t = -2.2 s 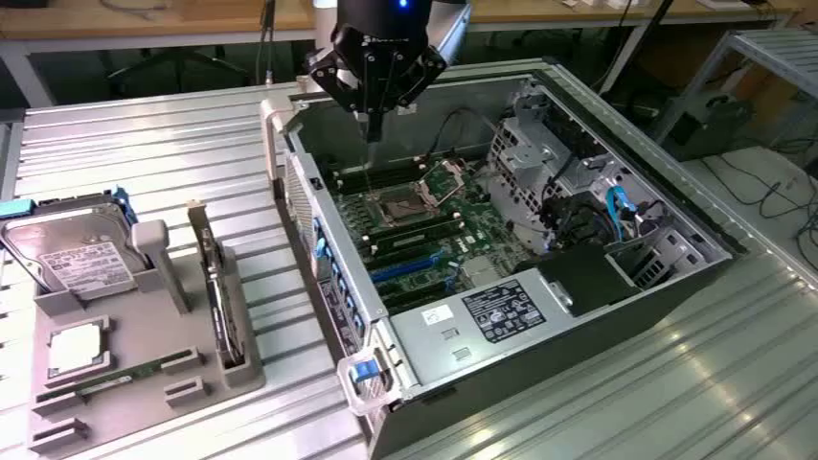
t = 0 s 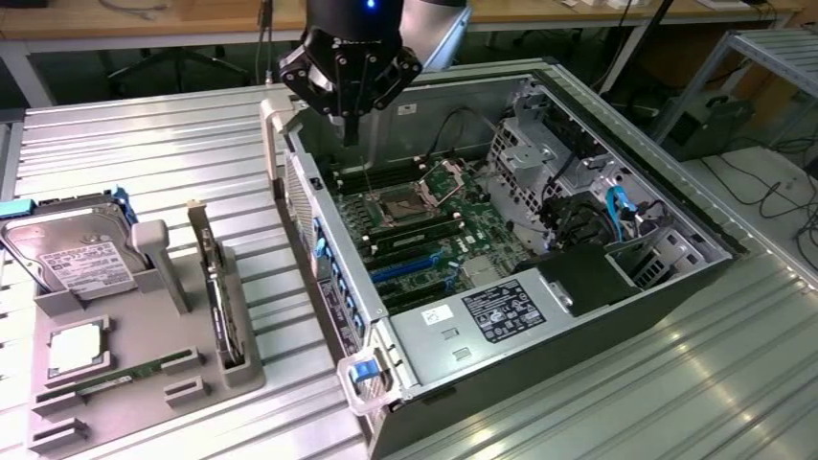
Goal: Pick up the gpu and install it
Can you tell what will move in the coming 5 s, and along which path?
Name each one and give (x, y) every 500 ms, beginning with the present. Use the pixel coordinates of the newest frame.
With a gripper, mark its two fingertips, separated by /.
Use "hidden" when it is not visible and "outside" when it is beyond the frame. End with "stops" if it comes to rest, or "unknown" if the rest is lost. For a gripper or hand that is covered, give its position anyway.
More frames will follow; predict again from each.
gripper: (350, 140)/(350, 140) (345, 141)/(344, 141) (341, 142)/(340, 142) (337, 143)/(337, 143) (333, 143)/(333, 143) (328, 144)/(327, 144) (323, 145)/(322, 145) (317, 146)/(317, 146) (313, 147)/(312, 147) (308, 148)/(307, 148) (304, 149)/(303, 149)

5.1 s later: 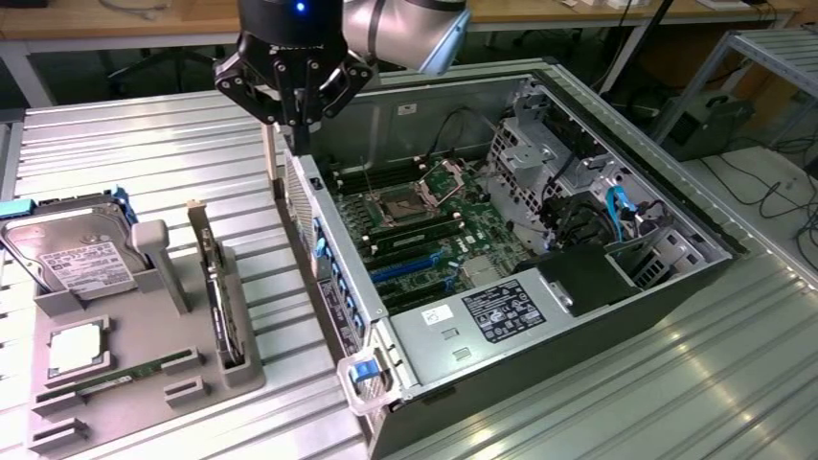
gripper: (303, 149)/(302, 150) (299, 150)/(299, 150) (295, 151)/(294, 151) (292, 152)/(291, 152) (288, 153)/(288, 153) (285, 154)/(284, 154) (281, 155)/(281, 155) (277, 156)/(277, 156) (274, 157)/(273, 157) (268, 158)/(268, 159) (263, 160)/(263, 160)

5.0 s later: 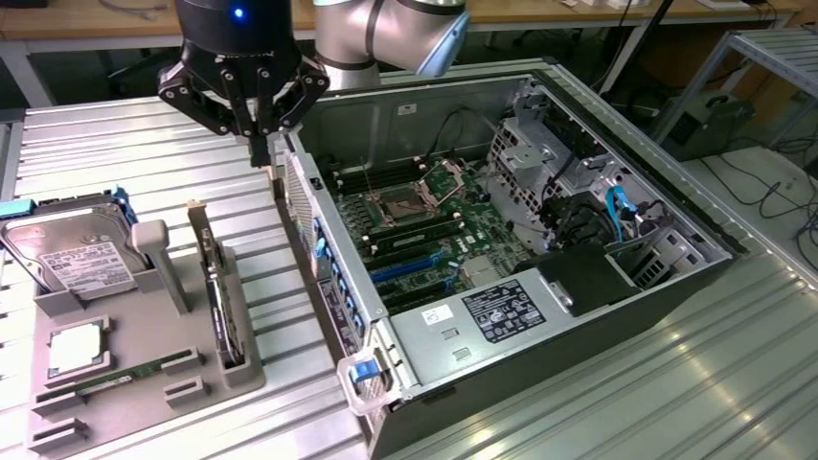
gripper: (263, 160)/(263, 160) (259, 161)/(259, 161) (255, 162)/(254, 162) (251, 163)/(251, 163) (247, 164)/(247, 165) (243, 166)/(242, 166) (238, 167)/(237, 168) (233, 169)/(233, 169) (229, 170)/(228, 170) (225, 171)/(224, 172) (220, 173)/(219, 173)

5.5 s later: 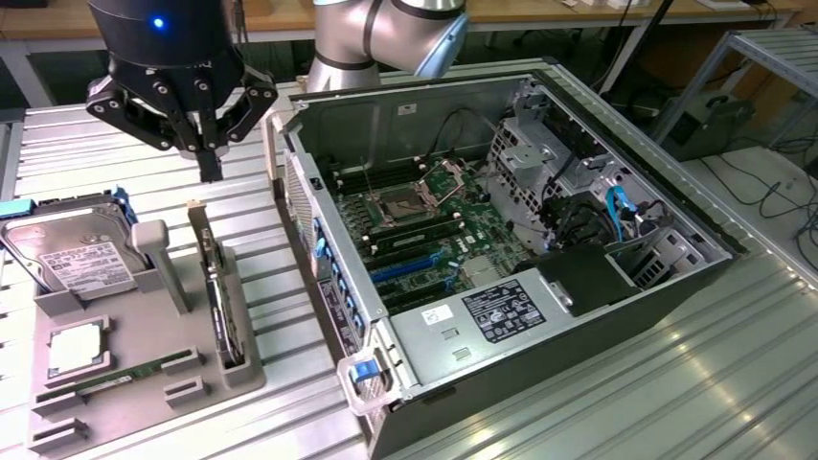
gripper: (214, 175)/(214, 175) (209, 176)/(208, 176) (204, 178)/(204, 178) (199, 179)/(198, 179) (191, 182)/(191, 182) (186, 183)/(185, 184) (186, 205)/(185, 205) (220, 199)/(148, 213) (218, 201)/(147, 218) stops

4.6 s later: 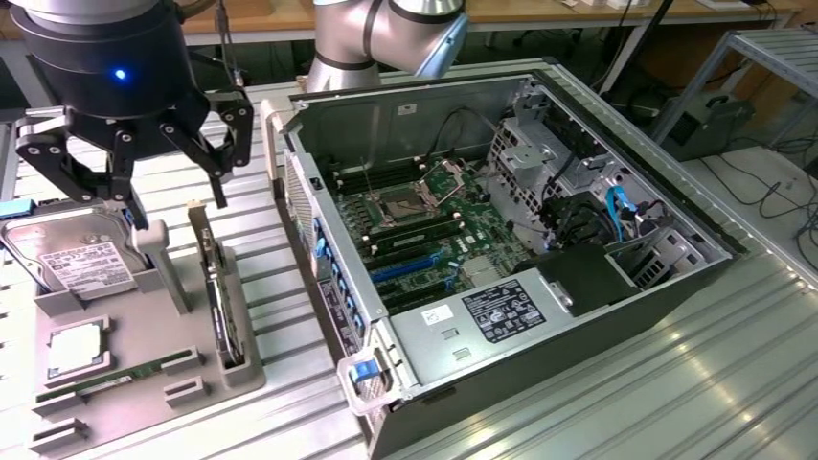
gripper: (217, 202)/(147, 221) (217, 203)/(147, 223) (216, 205)/(147, 225) (217, 207)/(148, 228) (217, 210)/(149, 232) (218, 214)/(151, 237) (220, 220)/(154, 244) (222, 227)/(157, 251) (223, 231)/(159, 256) (224, 237)/(161, 261) (225, 241)/(163, 266)

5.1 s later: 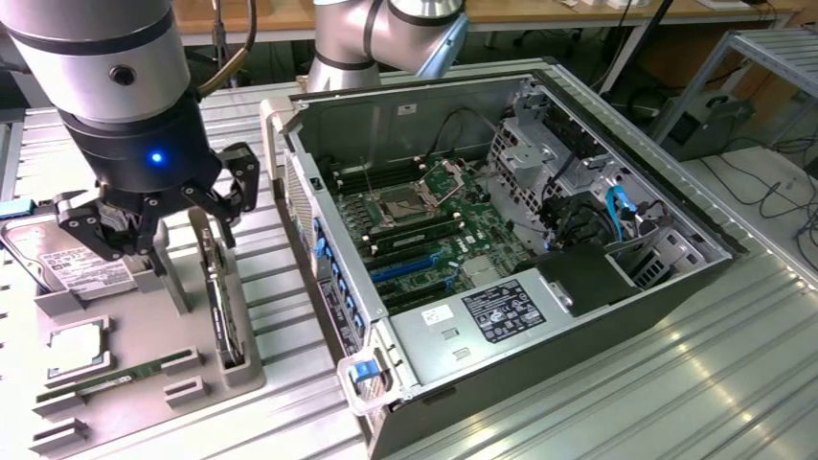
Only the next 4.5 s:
gripper: (226, 242)/(164, 267) (228, 249)/(167, 273) (229, 255)/(170, 279) (231, 264)/(172, 288) (233, 271)/(175, 292) (235, 277)/(177, 297) (237, 284)/(180, 303) (239, 291)/(183, 310) (240, 295)/(185, 314) (241, 298)/(186, 317)

